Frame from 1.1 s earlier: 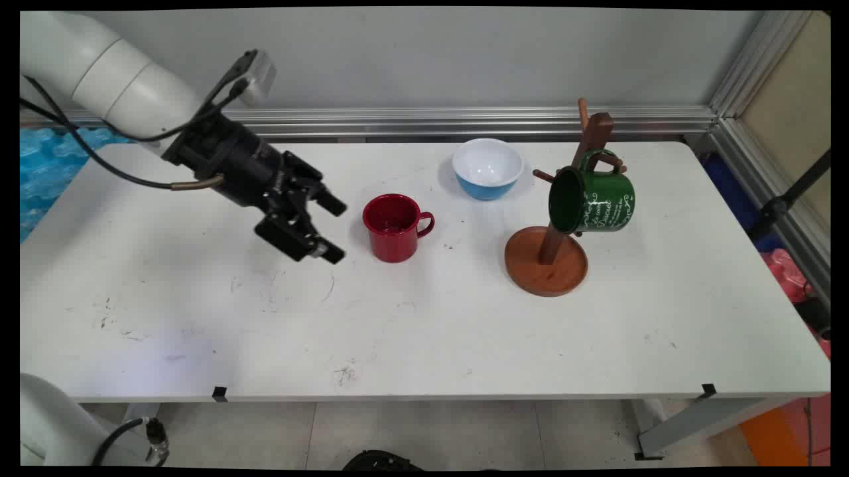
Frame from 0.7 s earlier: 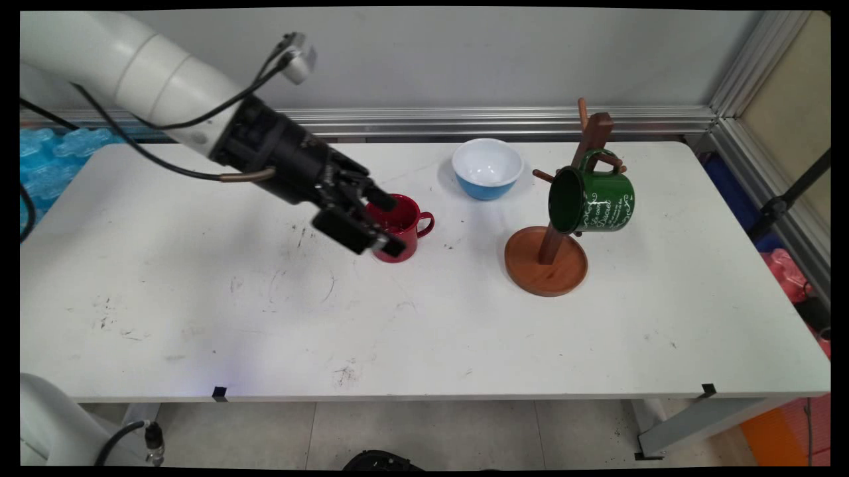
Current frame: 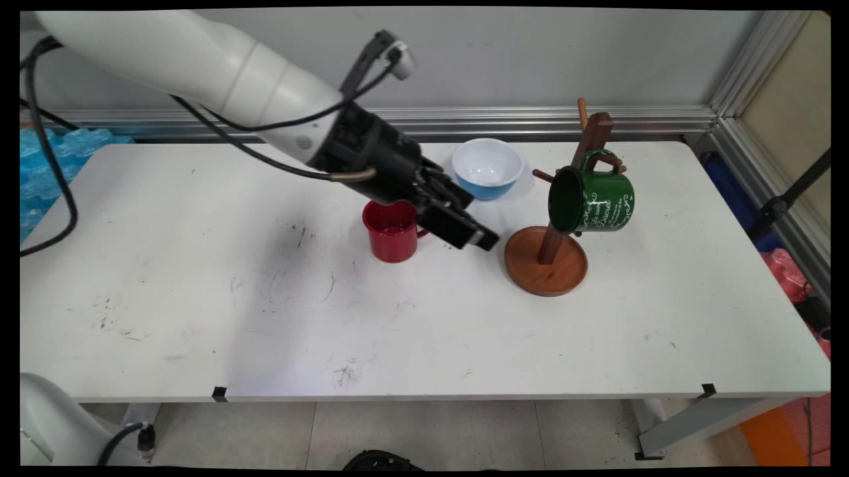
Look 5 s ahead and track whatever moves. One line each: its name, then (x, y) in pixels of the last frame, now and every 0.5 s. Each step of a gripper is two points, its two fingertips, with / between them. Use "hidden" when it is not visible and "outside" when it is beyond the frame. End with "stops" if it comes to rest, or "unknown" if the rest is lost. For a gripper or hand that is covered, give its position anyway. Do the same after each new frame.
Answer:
green mug with white lettering: (593, 196) (593, 196) (593, 196) (593, 196) (593, 196) (601, 201) (610, 207) (610, 203) (622, 189) (630, 191) (620, 203)
black robot gripper: (494, 244)/(471, 200) (548, 242)/(515, 203) (589, 242)/(554, 203) (615, 242)/(580, 203) (630, 238)/(593, 199) (629, 234)/(604, 208) (621, 234)/(614, 223) (620, 232)/(613, 221) (632, 217)/(625, 206) (642, 221)/(634, 209) (629, 235)/(622, 223)

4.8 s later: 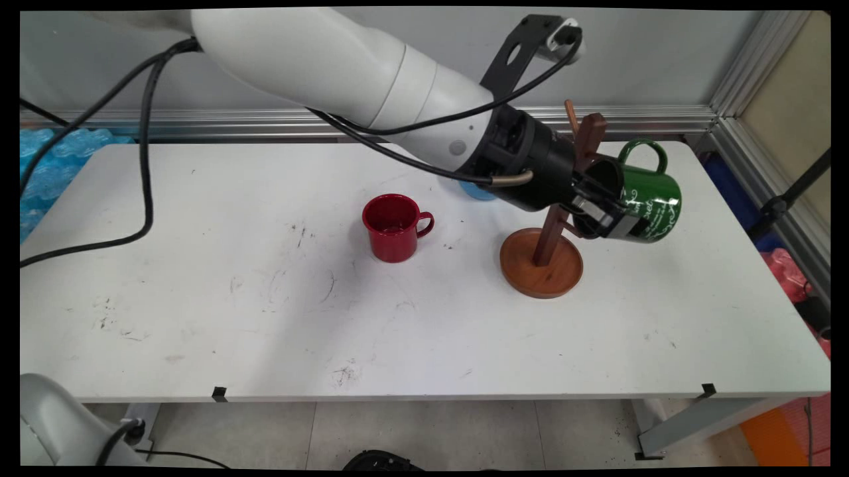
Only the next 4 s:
green mug with white lettering: (631, 197) (603, 212) (533, 223) (453, 236) (386, 244) (350, 261) (322, 272) (312, 277) (305, 282)
black robot gripper: (643, 229)/(635, 217) (609, 244)/(603, 232) (530, 253)/(528, 241) (443, 263)/(444, 251) (374, 269)/(377, 257) (334, 288)/(339, 276) (305, 295)/(311, 284) (295, 299)/(301, 288) (289, 303)/(294, 292)

